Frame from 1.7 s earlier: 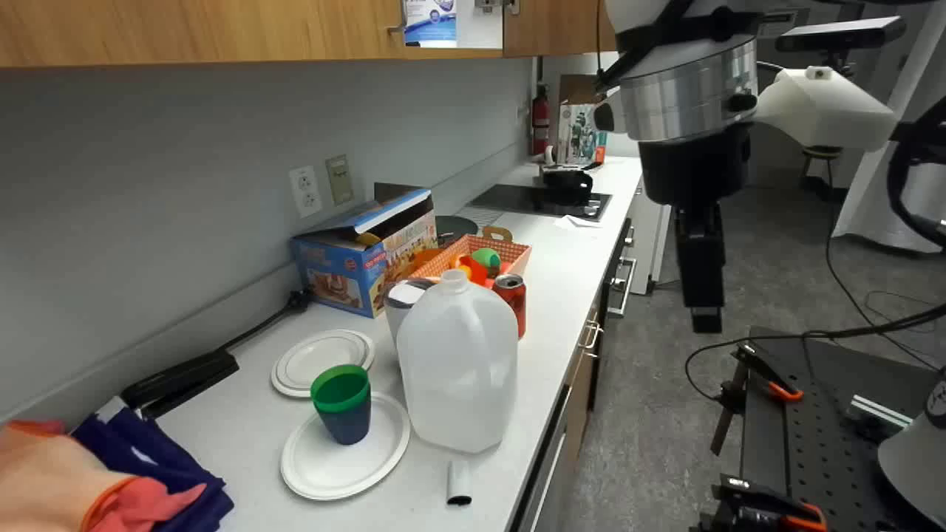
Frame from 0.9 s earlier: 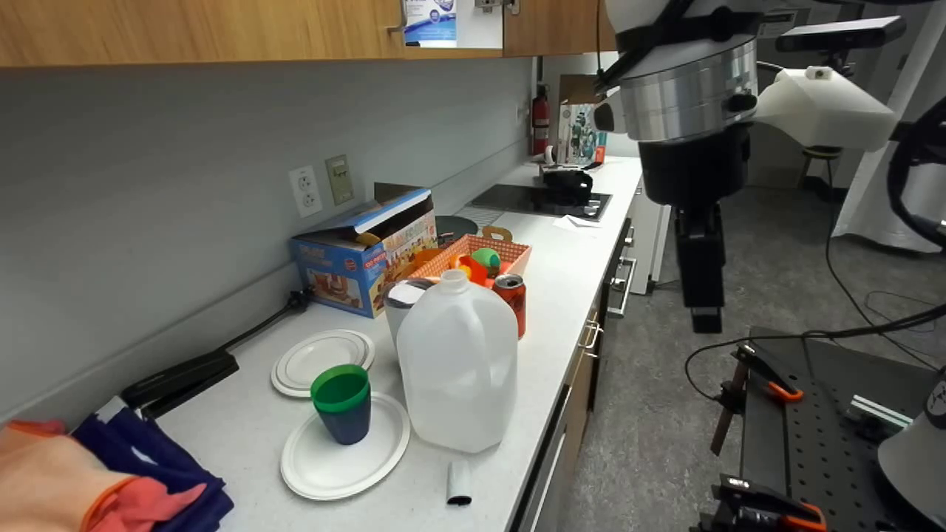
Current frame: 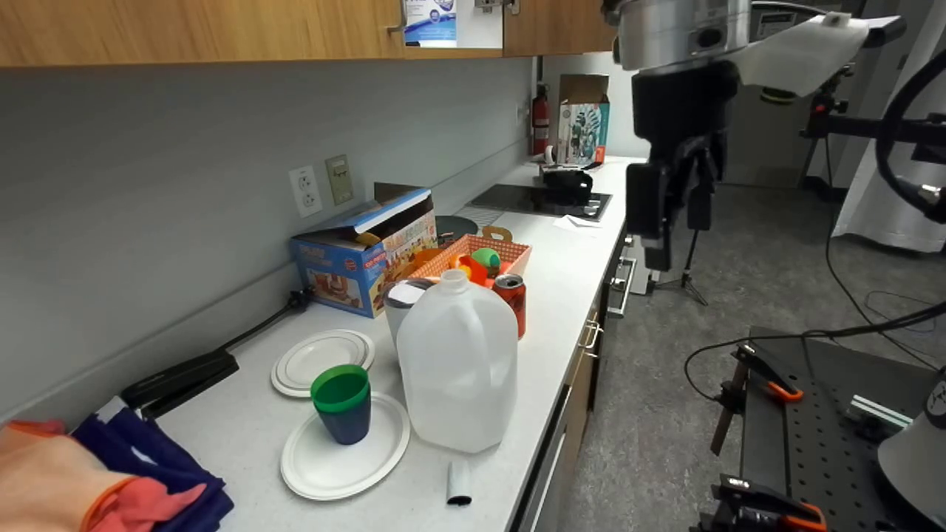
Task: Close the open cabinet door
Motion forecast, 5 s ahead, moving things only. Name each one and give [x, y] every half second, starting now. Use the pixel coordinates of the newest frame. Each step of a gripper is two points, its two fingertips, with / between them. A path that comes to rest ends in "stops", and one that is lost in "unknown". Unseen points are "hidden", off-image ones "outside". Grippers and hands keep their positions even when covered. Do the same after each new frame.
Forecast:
black robot gripper: [658, 269]/[699, 229] [670, 201]/[731, 170] [670, 159]/[745, 136] [682, 110]/[758, 98] [700, 61]/[774, 59] [710, 32]/[780, 33] outside outside outside outside outside

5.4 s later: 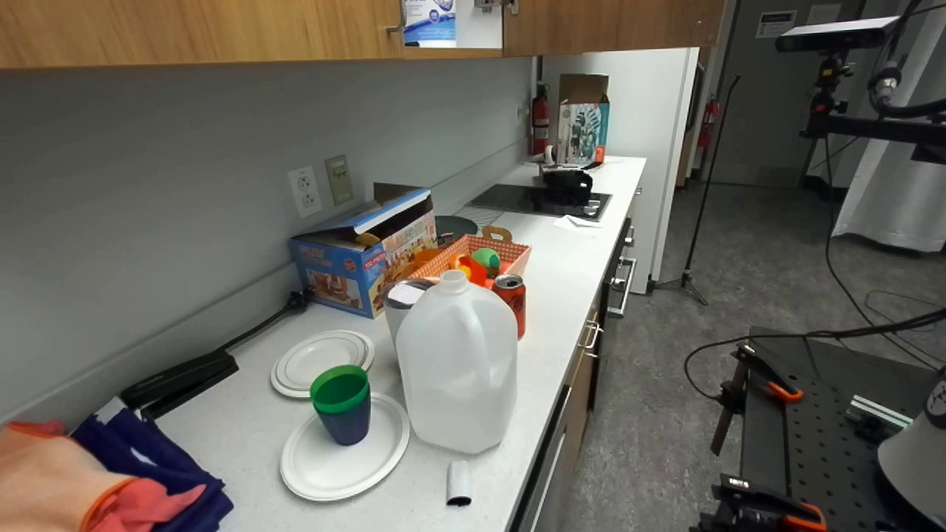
wooden cabinet door: [612, 24] [612, 24] [607, 24] [596, 24] [583, 25] [570, 25] [562, 25] [559, 25] [542, 26] [522, 27] [485, 28]

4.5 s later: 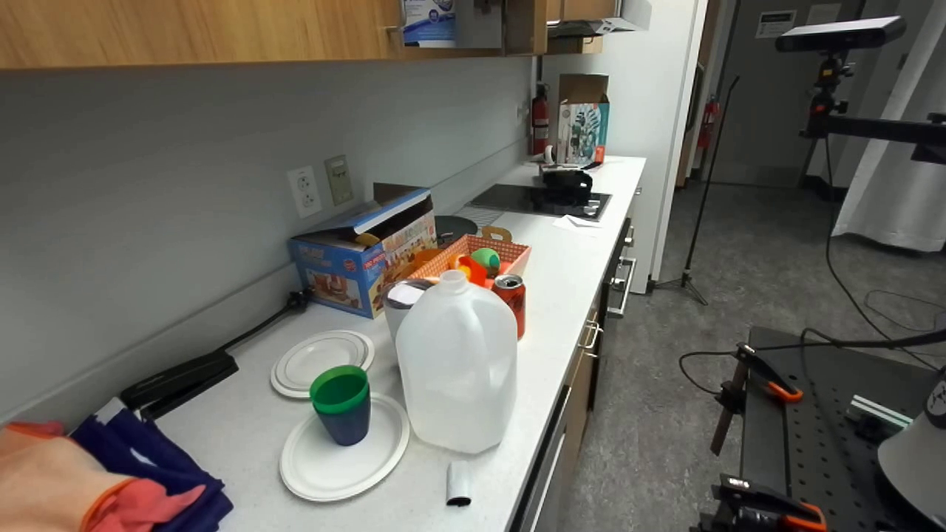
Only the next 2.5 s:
wooden cabinet door: [525, 27] [487, 27] [460, 28] stops

